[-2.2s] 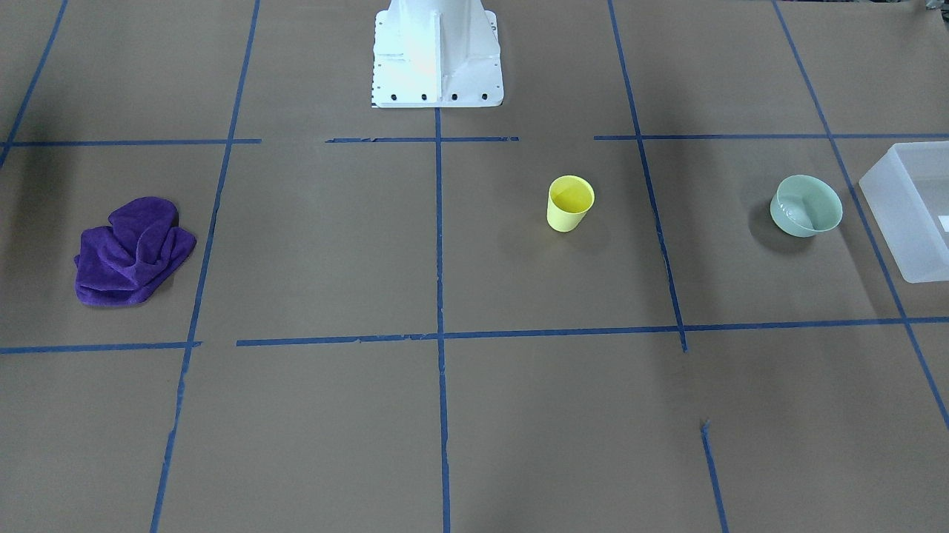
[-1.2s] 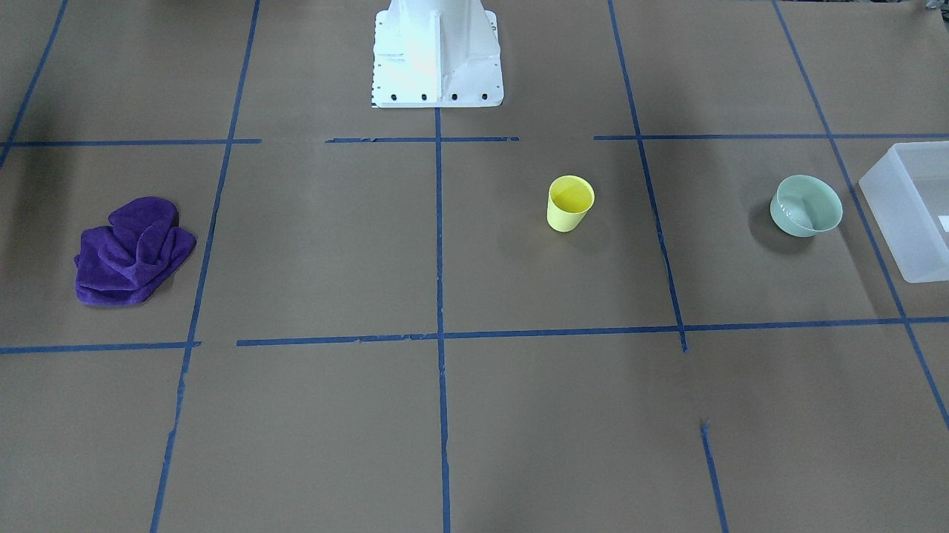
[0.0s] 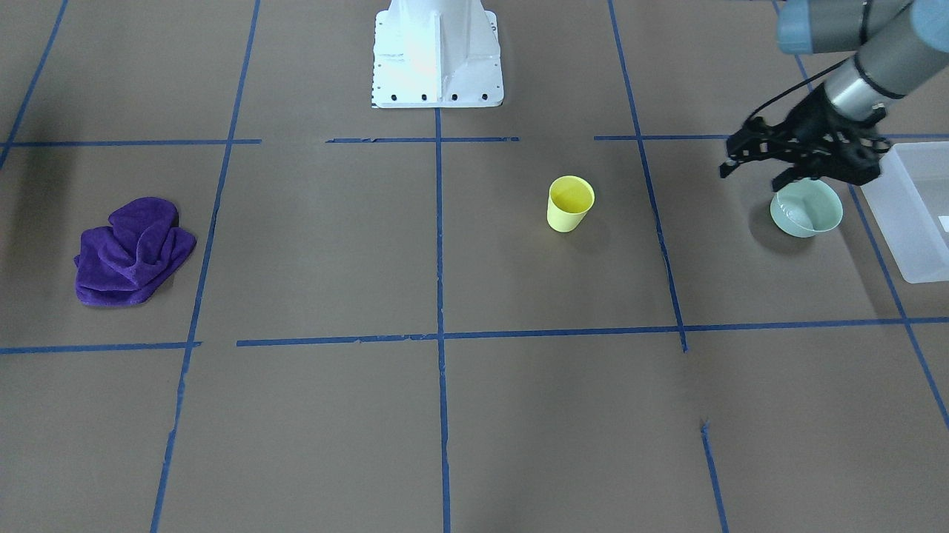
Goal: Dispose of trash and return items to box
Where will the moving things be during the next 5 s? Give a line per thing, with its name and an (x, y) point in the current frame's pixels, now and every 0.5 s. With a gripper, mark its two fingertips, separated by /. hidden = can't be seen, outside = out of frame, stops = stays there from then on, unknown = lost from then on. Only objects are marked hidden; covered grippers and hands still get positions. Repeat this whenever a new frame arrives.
yellow cup: (569, 203) (569, 203) (569, 203) (569, 203) (569, 203) (594, 196) (623, 187) hidden hidden hidden hidden
robot's left gripper: (769, 187)/(720, 175) (653, 181)/(607, 180) (625, 185)/(577, 189) (621, 191)/(574, 197) (602, 198)/(560, 203) (579, 199)/(572, 200) (632, 194)/(630, 195) (843, 189)/(840, 188) outside outside outside

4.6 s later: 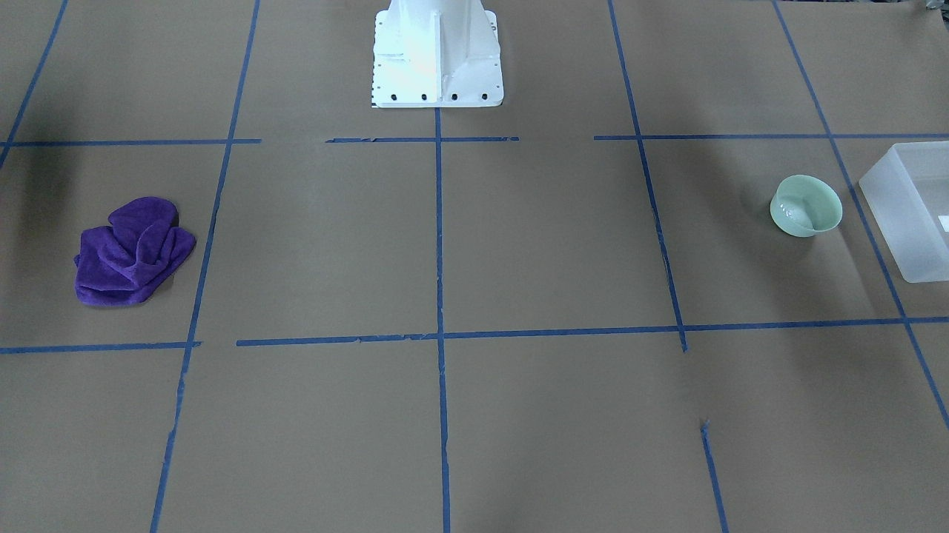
robot's left gripper: outside outside outside outside/(946, 192) outside/(945, 190) outside outside outside outside outside/(907, 196) (913, 210)/(866, 202)
robot's right gripper: outside outside outside (5, 236)/outside (70, 248)/(17, 255) (147, 252)/(97, 256) (174, 253)/(125, 255) (168, 258)/(141, 258) (157, 254)/(156, 254) (106, 233)/(105, 233) outside

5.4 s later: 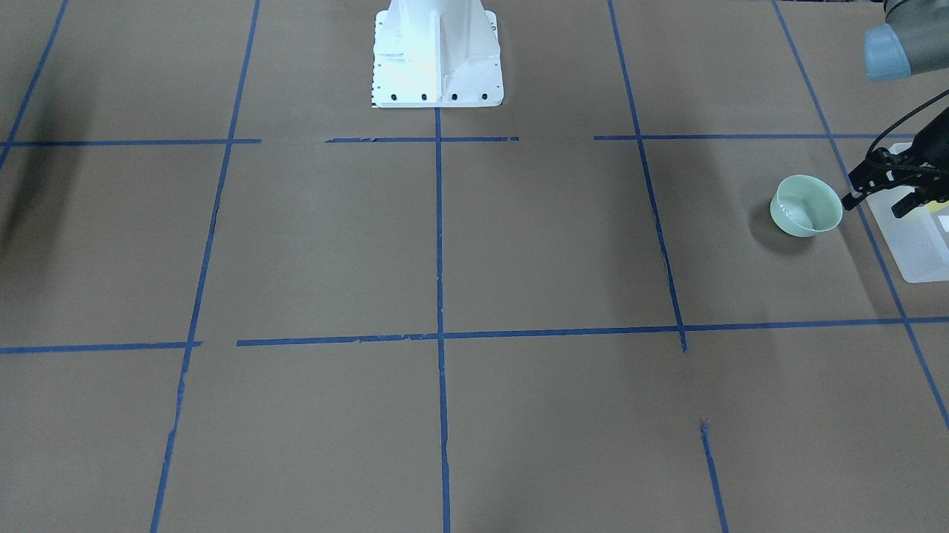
robot's left gripper: (894, 213)/(847, 206) (889, 213)/(842, 207) (878, 209)/(832, 209) (820, 199)/(777, 202) (800, 202)/(759, 203) (785, 209)/(754, 210) (767, 210)/(765, 210) (807, 193)/(805, 193) outside outside outside

